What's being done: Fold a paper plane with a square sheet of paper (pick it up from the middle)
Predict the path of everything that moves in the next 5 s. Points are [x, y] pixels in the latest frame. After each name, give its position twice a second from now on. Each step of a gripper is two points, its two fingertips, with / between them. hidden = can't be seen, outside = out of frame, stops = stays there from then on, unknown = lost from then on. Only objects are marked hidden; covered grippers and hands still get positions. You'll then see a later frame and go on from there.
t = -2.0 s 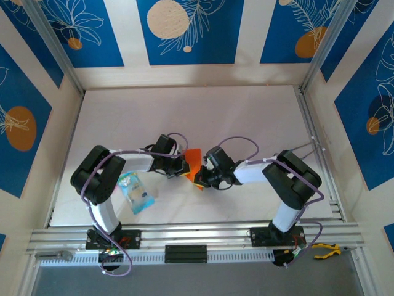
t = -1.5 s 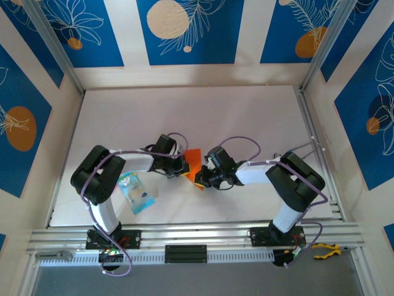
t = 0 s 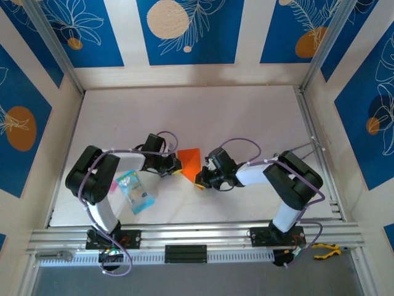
robot's left gripper: [181, 169]/[182, 169] [177, 165]/[179, 163] [177, 165]/[180, 163] [178, 166]/[181, 164] [178, 165]/[183, 162] [179, 166]/[184, 162] [180, 166]/[185, 162] [182, 166]/[186, 162] [185, 164]/[188, 161] stops
robot's right gripper: [196, 182]/[196, 182] [200, 178]/[202, 179] [202, 168]/[207, 171] [202, 170]/[203, 171] [202, 169]/[202, 169] [203, 169]/[203, 169] [203, 168]/[203, 168] [204, 166]/[204, 166] [204, 166]/[204, 166] stops

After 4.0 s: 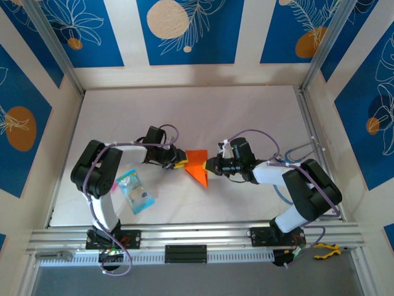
orange folded paper: [198, 166] [196, 166] [195, 165] [191, 165] [184, 163] stops
robot's left gripper: [185, 164]/[188, 161] [186, 162]/[187, 161] [186, 161]/[187, 161] [180, 160]/[181, 160] [177, 157]/[177, 157] [177, 158]/[177, 158] [176, 159]/[177, 158] [174, 161]/[179, 156] [175, 160]/[176, 159] stops
robot's right gripper: [204, 166]/[204, 166] [204, 167]/[204, 167] [205, 168]/[206, 168] [204, 170]/[211, 170] [190, 179]/[195, 174] [190, 176]/[194, 172] [192, 174]/[193, 173] [193, 174]/[193, 173] [192, 174]/[193, 173] [195, 176]/[197, 174] [196, 176]/[197, 175]

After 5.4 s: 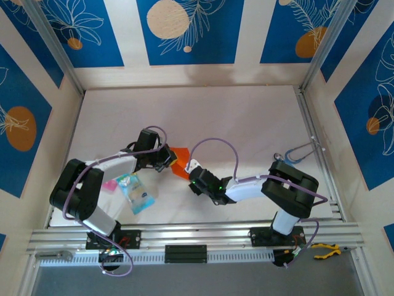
robot's left gripper: [176, 159]/[176, 159] [176, 159]/[176, 159] [176, 159]/[176, 159] [176, 159]/[176, 159] [169, 158]/[174, 153] [169, 157]/[173, 153] [169, 156]/[171, 154] [173, 157]/[173, 156] [177, 160]/[177, 160] [183, 161]/[184, 161] [184, 162]/[185, 162]
robot's right gripper: [195, 176]/[197, 175] [193, 174]/[195, 173] [193, 175]/[195, 173] [194, 174]/[195, 174] [192, 175]/[192, 175] [189, 177]/[189, 177] stops

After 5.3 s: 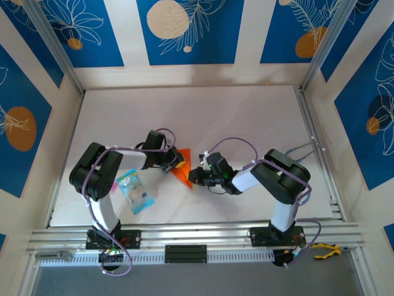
robot's right gripper: [188, 176]/[189, 176] [188, 176]/[189, 176] [190, 175]/[191, 176] [193, 176]/[193, 176] [193, 176]/[193, 176] [193, 176]/[193, 176] [193, 178]/[194, 178] [193, 181]/[194, 182] [194, 184]/[195, 184] [194, 186]/[195, 186] [196, 187]/[196, 187]

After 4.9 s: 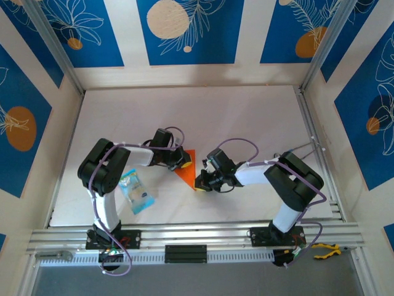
robot's right gripper: [195, 187]/[196, 187] [195, 188]/[196, 188] [196, 188]/[197, 189] [198, 189]/[201, 189] [189, 177]/[189, 177] [192, 183]/[192, 183] [195, 190]/[195, 190] [200, 187]/[200, 187] [190, 174]/[190, 174] [187, 177]/[187, 177] [188, 178]/[188, 178]

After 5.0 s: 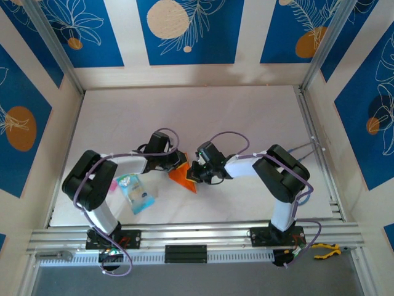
robot's left gripper: [185, 163]/[187, 161] [184, 169]/[184, 169] [180, 167]/[181, 166] [171, 157]/[172, 157] [168, 149]/[169, 148] [186, 168]/[186, 167] [185, 176]/[185, 175] [184, 175]/[184, 175] [177, 166]/[178, 166] [171, 156]/[171, 156] [169, 152]/[170, 151]

